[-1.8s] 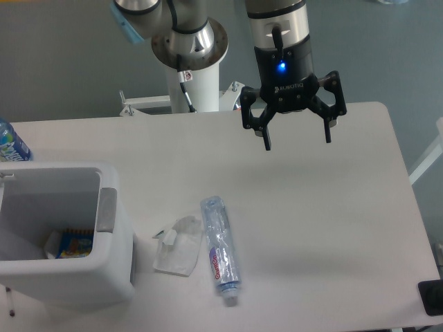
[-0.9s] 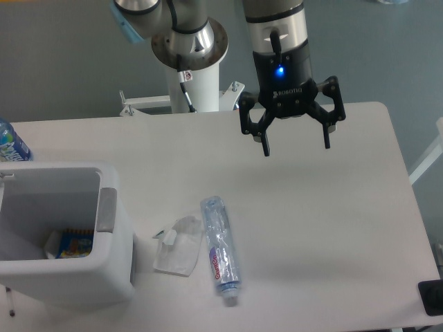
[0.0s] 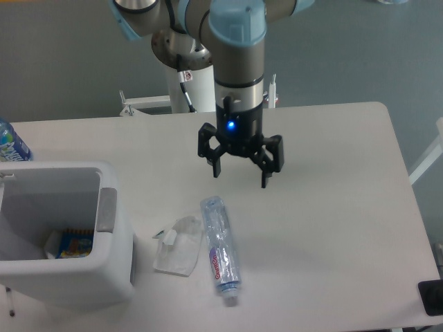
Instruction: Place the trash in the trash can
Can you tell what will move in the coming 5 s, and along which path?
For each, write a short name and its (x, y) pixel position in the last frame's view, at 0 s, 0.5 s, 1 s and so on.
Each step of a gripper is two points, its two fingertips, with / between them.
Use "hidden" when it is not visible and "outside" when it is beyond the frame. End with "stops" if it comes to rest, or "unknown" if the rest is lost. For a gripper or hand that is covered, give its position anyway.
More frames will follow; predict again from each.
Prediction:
white plastic wrapper: (178, 246) (178, 246) (178, 246) (178, 246) (180, 247) (183, 248) (193, 244) (199, 239) (202, 228) (172, 210) (102, 203)
gripper: (262, 186)/(218, 176) (224, 199)/(190, 180) (195, 216)/(168, 192) (187, 225)/(164, 201) (192, 228)/(169, 204) (185, 218)/(183, 217) (183, 219)/(183, 219) (180, 222)/(180, 222) (186, 209)/(186, 209) (161, 196)/(161, 196) (70, 187)/(70, 187)

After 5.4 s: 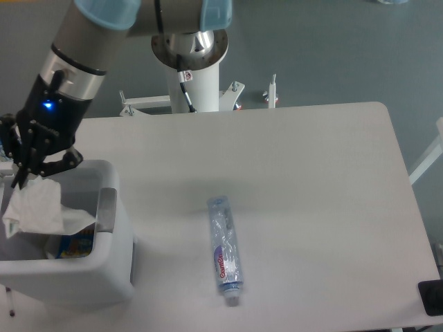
white plastic wrapper: (42, 210) (61, 224) (76, 235) stops
gripper: (15, 188)/(15, 188) (30, 194)/outside (48, 197)/outside (148, 207)/(90, 192) (230, 239)/(182, 241) (247, 262)/(204, 265) (259, 251)/(220, 257) (257, 252)/(217, 258) (247, 256)/(208, 261) (246, 253)/(209, 256) (247, 250)/(210, 254)

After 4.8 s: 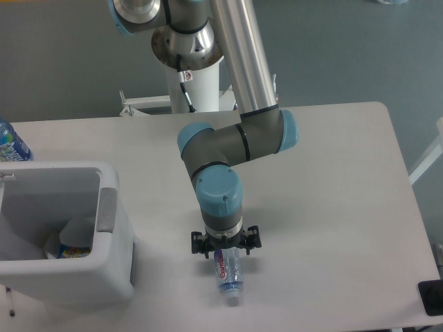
clear plastic bottle: (226, 248) (226, 248) (226, 248) (226, 248) (226, 248) (226, 248) (226, 248) (228, 252) (234, 262) (250, 267) (271, 258)
gripper: (248, 251)/(211, 254) (246, 249)/(209, 253) (244, 248)/(208, 251) (243, 246)/(211, 249) (241, 247)/(213, 249) (240, 247)/(214, 249) (239, 247)/(215, 249) (241, 250)/(217, 251) (247, 265)/(221, 266) (260, 270)/(229, 271) (297, 257)/(259, 260)

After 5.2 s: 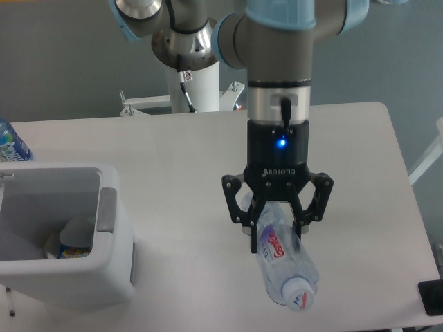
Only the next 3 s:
clear plastic bottle: (280, 251) (239, 241) (145, 232) (95, 235) (46, 237) (27, 244) (33, 253)
gripper: (297, 248)/(257, 249) (258, 242)/(216, 239) (165, 240)/(121, 230) (79, 236)/(40, 219) (47, 238)/(9, 219) (56, 236)/outside (76, 237)/(17, 209)

